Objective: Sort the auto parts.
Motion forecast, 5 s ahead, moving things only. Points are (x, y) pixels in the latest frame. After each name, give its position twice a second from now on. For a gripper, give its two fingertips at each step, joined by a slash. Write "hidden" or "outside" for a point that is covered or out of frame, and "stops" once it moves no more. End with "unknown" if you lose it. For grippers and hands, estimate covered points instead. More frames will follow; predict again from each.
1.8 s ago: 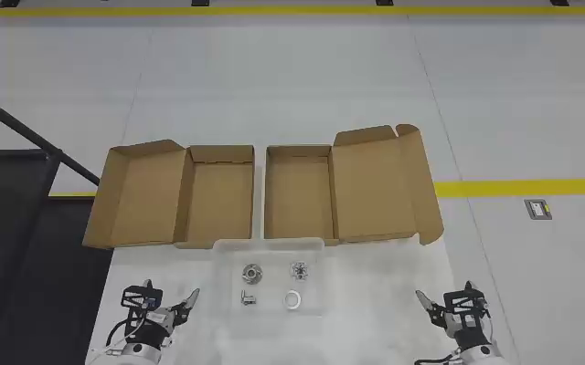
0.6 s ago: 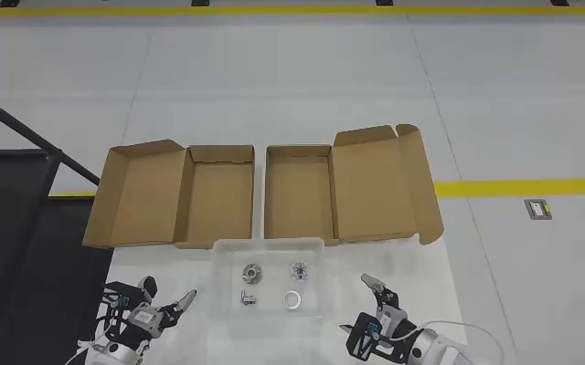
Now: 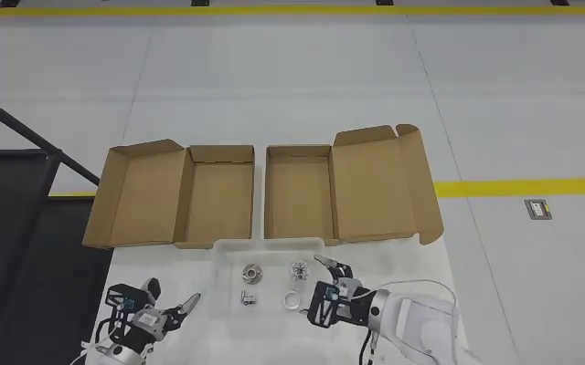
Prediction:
robot's right gripper: (301, 315)/(320, 251) (288, 299)/(302, 242) (289, 306)/(297, 250) (294, 297)/(300, 244) (297, 291)/(303, 249) (280, 270)/(282, 248) (273, 260)/(277, 237) (277, 232)/(286, 212) (295, 198)/(308, 185) (302, 210)/(316, 199) (302, 213)/(318, 199)

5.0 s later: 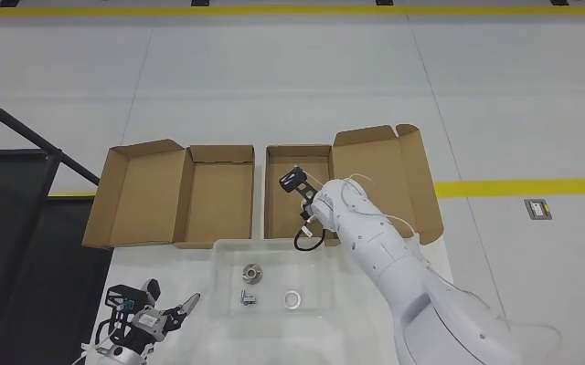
robot's right gripper: (302, 213)/(318, 199) (292, 219)/(327, 191) (272, 206)/(304, 172) (252, 236)/(264, 186) (262, 289)/(258, 226) (273, 295)/(271, 233) (279, 313)/(268, 255) (286, 310)/(280, 259) (292, 310)/(288, 282) (296, 319)/(291, 280) (298, 314)/(293, 279)

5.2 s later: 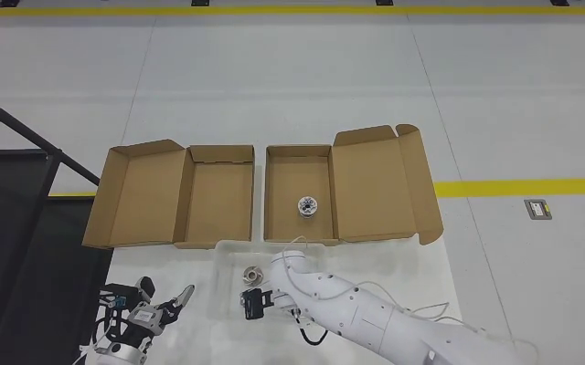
flat metal ring: hidden hidden hidden hidden hidden hidden hidden hidden (282, 194) (281, 201) (280, 209)
robot's right gripper: (297, 313)/(292, 279) (294, 307)/(291, 280) (292, 296)/(291, 270) (296, 291)/(297, 268) (295, 289)/(296, 267) (293, 278)/(293, 275) (273, 237)/(273, 237) (279, 217)/(279, 216) (285, 195)/(286, 195) (278, 201)/(278, 200) (283, 211)/(283, 211)

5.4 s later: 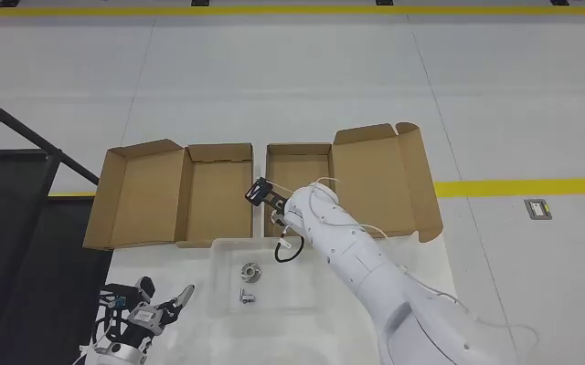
flat metal ring: (280, 215) hidden hidden hidden hidden (285, 204) stops
robot's left gripper: (148, 278)/(198, 288) (148, 278)/(198, 288) (148, 278)/(198, 288) (148, 278)/(198, 288) (146, 272)/(190, 290) (179, 279)/(219, 328) (206, 265)/(240, 319) (240, 249)/(261, 302) (236, 249)/(261, 299) (239, 251)/(263, 290) (246, 258)/(260, 280)
robot's right gripper: (283, 211)/(283, 211) (282, 211)/(283, 210) (268, 226)/(296, 190) (251, 217)/(281, 177) (267, 278)/(287, 215) (288, 290)/(307, 224) (305, 296)/(331, 226) (329, 292)/(364, 226) stops

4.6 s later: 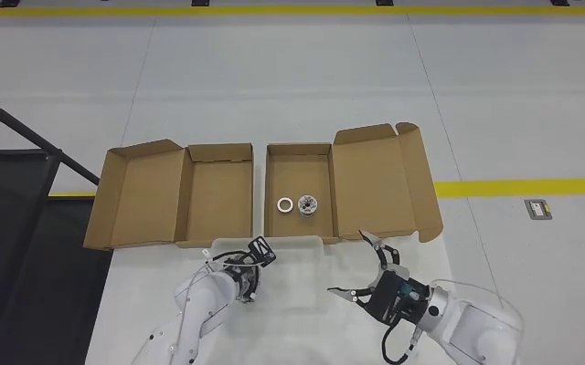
round metal flange: (250, 273) (250, 273) (250, 273) (250, 271) (250, 270) (252, 263) (236, 244) (220, 209) (215, 196) (217, 198) (218, 200)
robot's left gripper: (239, 253)/(261, 288) (246, 258)/(261, 280) (247, 260)/(260, 280) (249, 263)/(259, 277) (252, 264)/(257, 271) (256, 259)/(262, 267) (230, 232)/(238, 239) (221, 207)/(229, 211) (209, 187)/(217, 188) (207, 190)/(231, 192) (204, 174)/(240, 178)

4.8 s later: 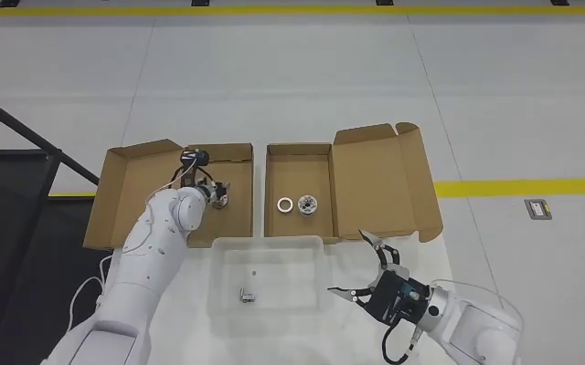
robot's left gripper: (204, 183)/(235, 184) (210, 181)/(247, 197) (215, 226)/(250, 268) (223, 240)/(257, 282) (239, 272)/(262, 324) (248, 271)/(266, 317) (250, 260)/(270, 308) (248, 262)/(263, 293) (251, 276)/(259, 305) (254, 283)/(259, 310) (256, 296)/(257, 301)

